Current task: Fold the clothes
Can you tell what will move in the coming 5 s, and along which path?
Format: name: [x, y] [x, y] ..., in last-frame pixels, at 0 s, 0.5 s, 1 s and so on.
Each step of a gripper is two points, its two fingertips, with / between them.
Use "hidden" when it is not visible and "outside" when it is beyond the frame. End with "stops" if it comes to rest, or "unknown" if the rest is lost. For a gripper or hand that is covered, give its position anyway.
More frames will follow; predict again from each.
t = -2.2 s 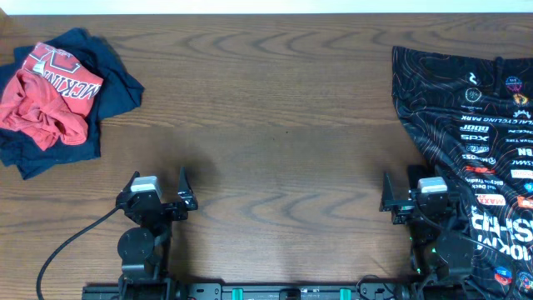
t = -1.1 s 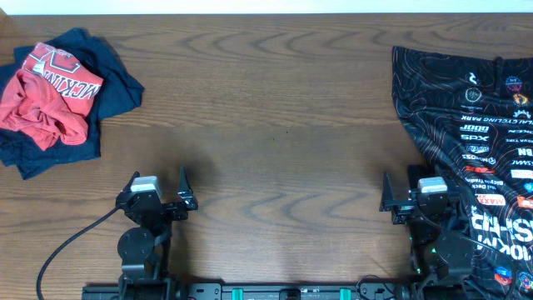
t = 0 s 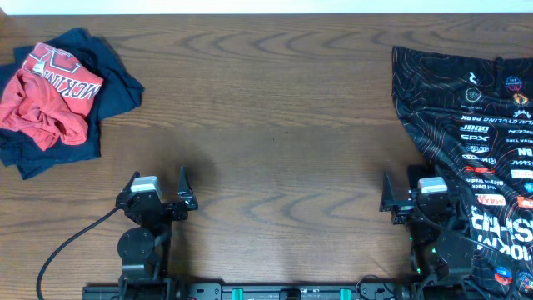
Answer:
robot's left gripper: [140, 173]/[183, 169] [140, 173]/[183, 169] [140, 173]/[183, 169] [140, 173]/[183, 168] [147, 171]/[190, 169] [145, 164]/[190, 165] [156, 149]/[200, 150] [158, 152]/[201, 151] [159, 154]/[201, 150] [160, 152]/[200, 148] [166, 153]/[200, 147]
robot's right gripper: [387, 173]/[434, 167] [387, 173]/[434, 167] [387, 173]/[433, 167] [385, 173]/[429, 170] [380, 179]/[423, 177] [391, 157]/[439, 155] [389, 166]/[437, 170] [389, 166]/[436, 172] [421, 156]/[463, 174] [402, 155]/[439, 172] [408, 150]/[444, 168]

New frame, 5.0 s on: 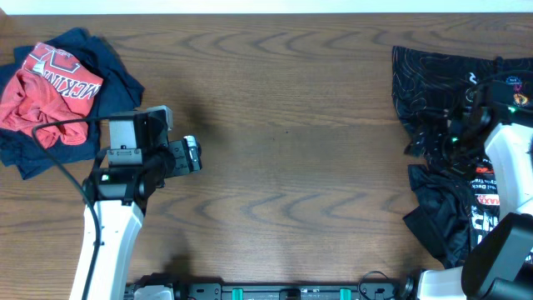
black patterned jersey with logos: [485, 146] [485, 146] [485, 146] [485, 146] [480, 145] [470, 142] [439, 144] [407, 160] [389, 169] [373, 176] [357, 183]
plain black shirt: [487, 182] [487, 182] [487, 182] [487, 182] [485, 181] [478, 181] [470, 180] [461, 175] [458, 173] stops
robot's right gripper: [408, 150]/[444, 168] [415, 148]/[448, 167] [416, 149]/[440, 162] [417, 145]/[442, 159] [431, 155]/[431, 155] [401, 147]/[401, 147] [336, 149]/[336, 149] [287, 185]/[287, 185] [261, 228]/[261, 228] [257, 243]/[279, 211] [321, 145]/[324, 144]

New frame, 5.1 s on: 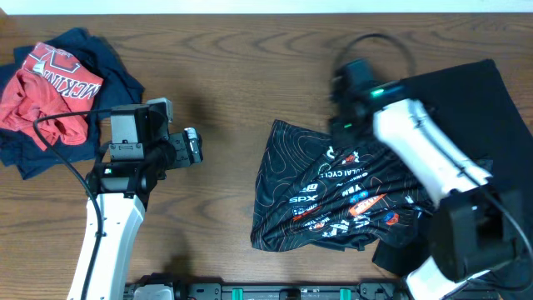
black patterned jersey with logos: [354, 184] [354, 184] [355, 184] [363, 182] [389, 175] [398, 173] [397, 173] [393, 172] [393, 173] [391, 173] [375, 178]
plain black shirt: [455, 173] [455, 173] [455, 173] [458, 176] [470, 187] stops
robot's right gripper: [343, 140]/[343, 140] [422, 139]/[422, 139] [418, 155]/[418, 155] [443, 158]/[443, 158] [495, 182]/[495, 182] [490, 159]/[501, 180] [461, 132]/[474, 147] [364, 125]/[390, 128] [347, 136]/[360, 137] [338, 150]/[338, 150] [281, 174]/[281, 174]

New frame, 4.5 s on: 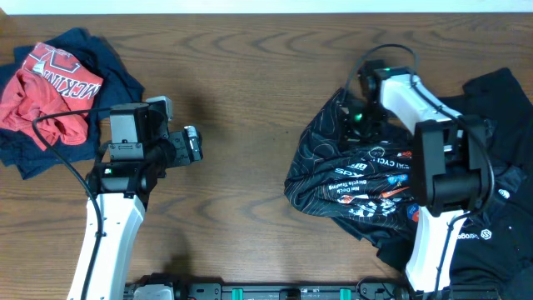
black patterned jersey with logos: [391, 173] [375, 178] [368, 177] stops
robot's left gripper: [166, 141]/[200, 136] [166, 141]/[200, 136] [166, 141]/[200, 136] [166, 140]/[200, 135] [166, 139]/[200, 134] [166, 139]/[200, 134] [166, 140]/[200, 135] [165, 140]/[199, 135] [180, 152]/[212, 146] [215, 162]/[238, 156] [221, 175]/[247, 173]
robot's right gripper: [338, 150]/[338, 150] [281, 174]/[281, 174] [284, 159]/[307, 153] [369, 109]/[387, 111] [445, 129]/[449, 132] [437, 152]/[437, 152] [476, 147]/[476, 147] [498, 133]/[499, 134] [442, 87]/[472, 105] [418, 73]/[455, 86] [403, 86]/[438, 95]

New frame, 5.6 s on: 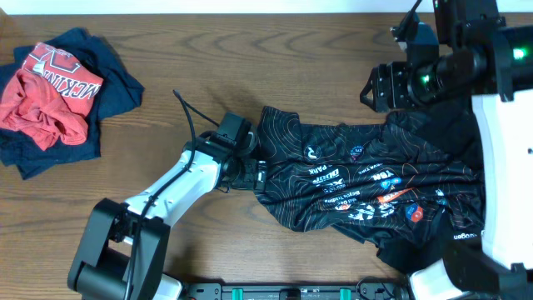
black patterned jersey with logos: [368, 177] [368, 177] [368, 177] [369, 177] [359, 172] [350, 168] [290, 165] [254, 163] stops
robot's left gripper: [232, 180]/[264, 183] [241, 170]/[261, 171] [245, 174]/[259, 174] [263, 191]/[273, 190] [269, 186]/[270, 186] [210, 158]/[211, 158] [126, 156]/[127, 155] [119, 168]/[137, 143] stops
robot's right gripper: [362, 98]/[397, 97] [364, 114]/[402, 109] [364, 115]/[400, 110] [364, 115]/[400, 110] [370, 114]/[394, 111] [372, 114]/[393, 111] [360, 112]/[391, 109] [314, 157]/[326, 153] [283, 227]/[311, 214] [271, 241]/[295, 229] [306, 201]/[306, 201]

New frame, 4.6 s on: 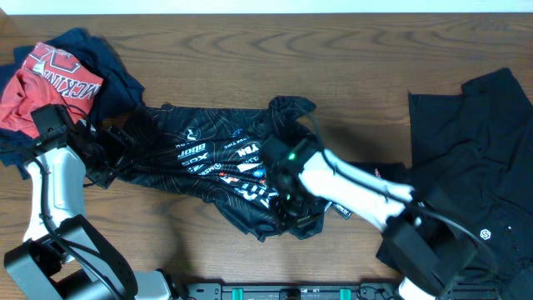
black patterned jersey with logos: [254, 163] [254, 163] [254, 161] [270, 145] [275, 142] stops
robot's right gripper: [280, 234]/[297, 228] [312, 195]/[312, 195] [309, 173]/[309, 173] [357, 120]/[358, 120] [332, 124]/[353, 124] [275, 179]/[298, 170] [287, 213]/[308, 206] [288, 221]/[309, 214] [290, 217]/[310, 213] [297, 216]/[317, 214] [316, 188]/[343, 189]

